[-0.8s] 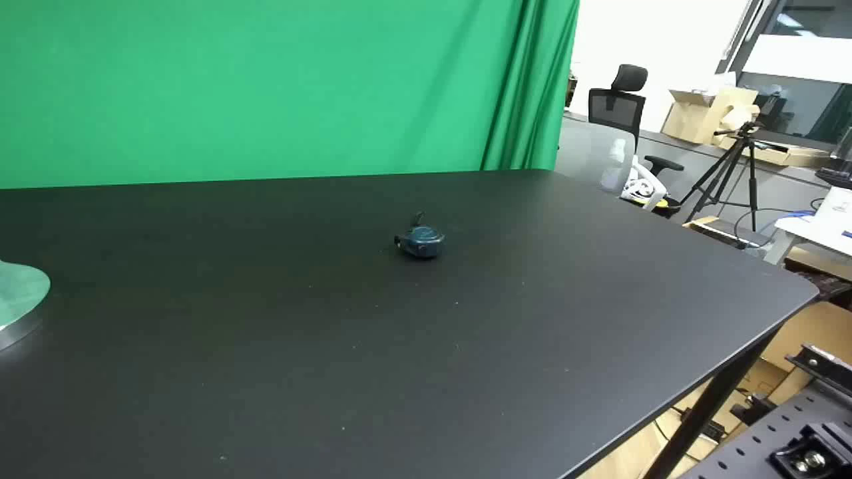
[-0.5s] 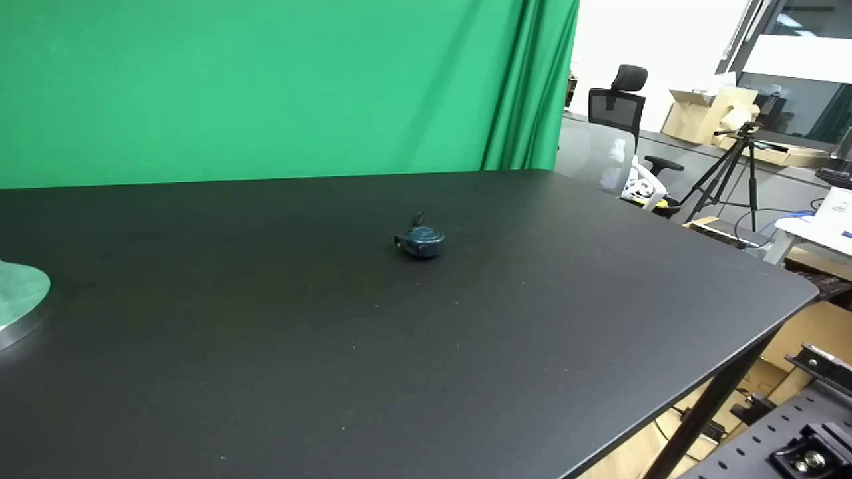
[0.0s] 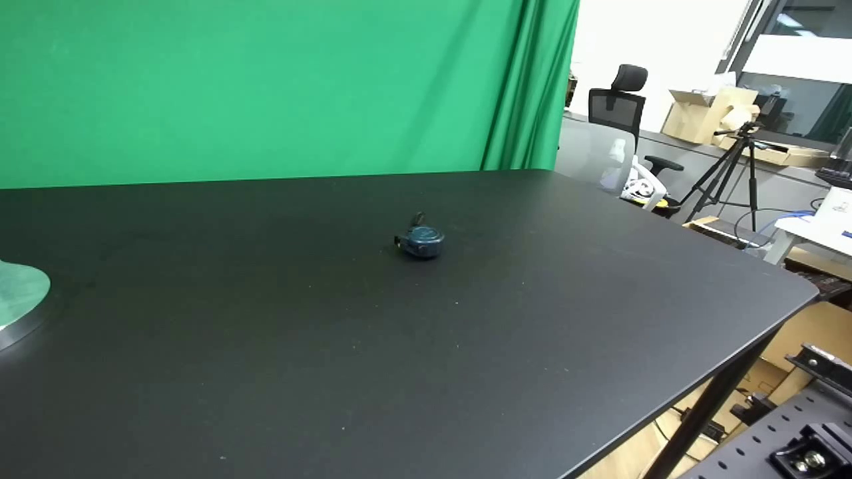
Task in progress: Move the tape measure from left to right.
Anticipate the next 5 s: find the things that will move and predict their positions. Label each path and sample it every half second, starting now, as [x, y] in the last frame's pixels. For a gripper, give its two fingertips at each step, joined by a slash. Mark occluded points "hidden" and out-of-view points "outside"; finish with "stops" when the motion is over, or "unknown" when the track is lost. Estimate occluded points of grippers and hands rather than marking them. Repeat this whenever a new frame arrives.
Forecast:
blue tape measure with black strap: [421, 241] [421, 241] [421, 241] [421, 241] [421, 241] [421, 241] [421, 241] [421, 241] [421, 241] [427, 238] [441, 231]
gripper: outside outside [510, 46]/[427, 30] [523, 87]/[444, 77] [505, 112]/[436, 96] [494, 176]/[435, 159] [479, 216]/[424, 201] [456, 224]/[404, 209] [447, 236]/[396, 221] [449, 244]/[402, 230] [445, 246]/[410, 235]

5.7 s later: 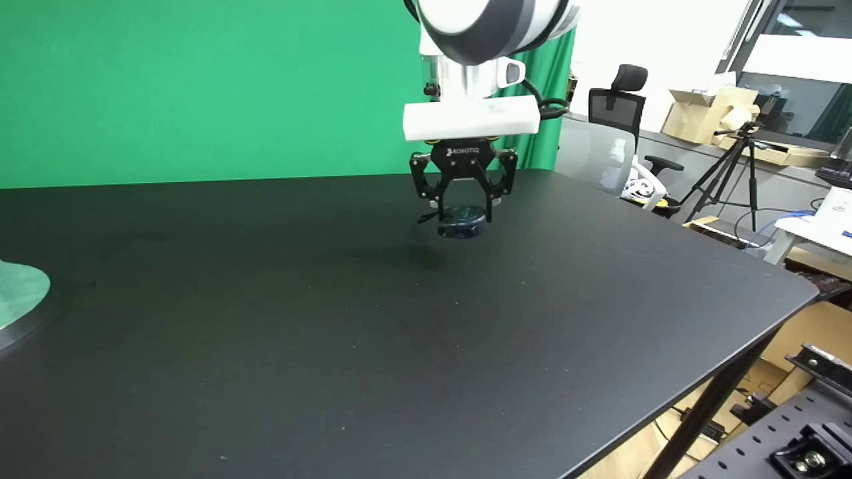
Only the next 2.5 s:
blue tape measure with black strap: [461, 221] [489, 230] [510, 249] [527, 259] [526, 269] [522, 268]
gripper: [484, 218]/[443, 220] [509, 225]/[469, 231] [530, 245]/[495, 254] [541, 253]/[512, 264] [538, 260]/[509, 270] [541, 253]/[499, 265]

